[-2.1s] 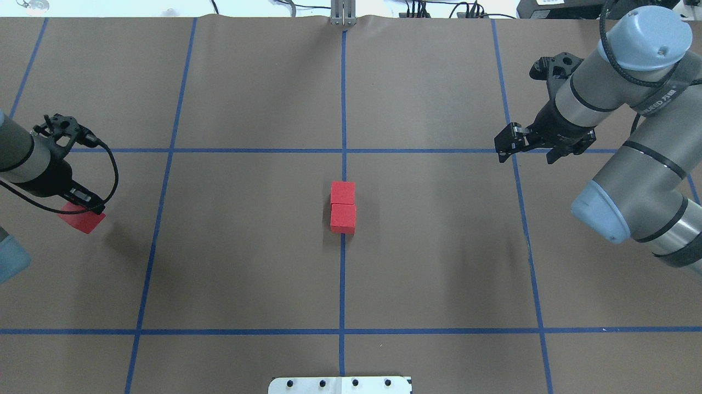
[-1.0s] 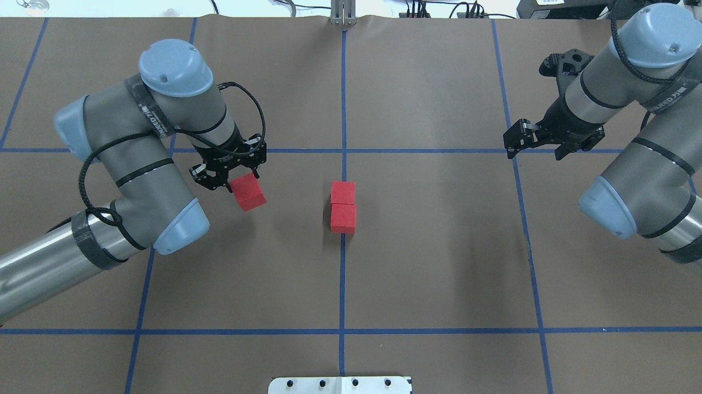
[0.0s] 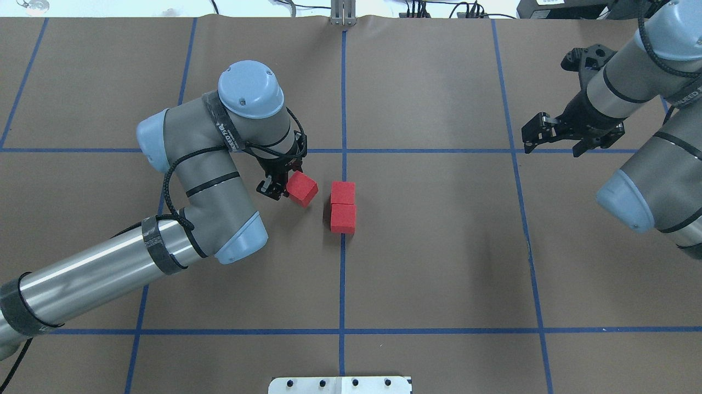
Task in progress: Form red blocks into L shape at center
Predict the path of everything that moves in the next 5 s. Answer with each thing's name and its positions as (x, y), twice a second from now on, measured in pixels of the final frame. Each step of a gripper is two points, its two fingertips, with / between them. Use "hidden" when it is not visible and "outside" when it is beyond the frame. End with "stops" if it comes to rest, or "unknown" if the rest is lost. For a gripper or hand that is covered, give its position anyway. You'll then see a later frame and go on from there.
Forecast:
red block: (302, 188) (304, 188) (308, 188) (312, 187) (314, 186) (315, 186) (316, 187) (317, 188) (319, 190) (320, 193) (322, 196)
robot's left gripper: (285, 194)/(298, 174) (290, 196)/(297, 174) (296, 199)/(299, 177) (302, 198)/(303, 177) (304, 198)/(304, 177) (305, 198)/(305, 177) (305, 198)/(305, 177) (308, 199)/(307, 178) (309, 201)/(309, 180) (310, 204)/(310, 183) (312, 207)/(312, 186)
robot's right gripper: (528, 150)/(572, 153) (537, 150)/(581, 154) (539, 152)/(584, 156) stops

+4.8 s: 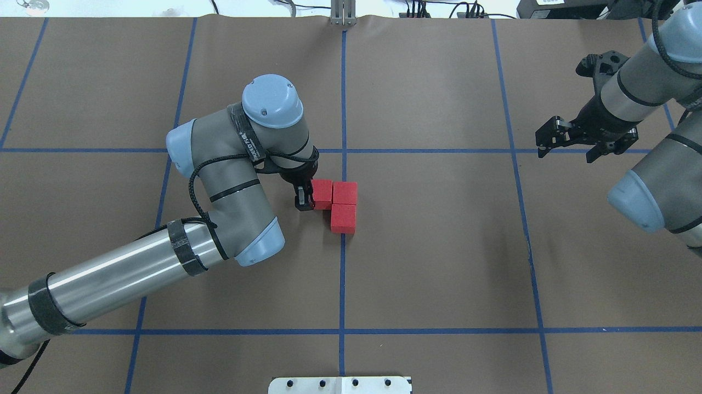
robot's left gripper: (311, 206)/(311, 185) (313, 208)/(312, 186) (312, 208)/(311, 187) (312, 213)/(311, 178) (314, 212)/(314, 175) (235, 212)/(249, 173) (80, 194)/(115, 159) outside/(2, 144) outside outside outside
robot's right gripper: (541, 154)/(586, 159) (541, 154)/(586, 159) (541, 154)/(586, 159) (540, 155)/(585, 159) (540, 155)/(585, 159) (541, 152)/(586, 156) (559, 132)/(604, 135) (629, 120)/(673, 122) (687, 118)/outside (700, 113)/outside (701, 119)/outside

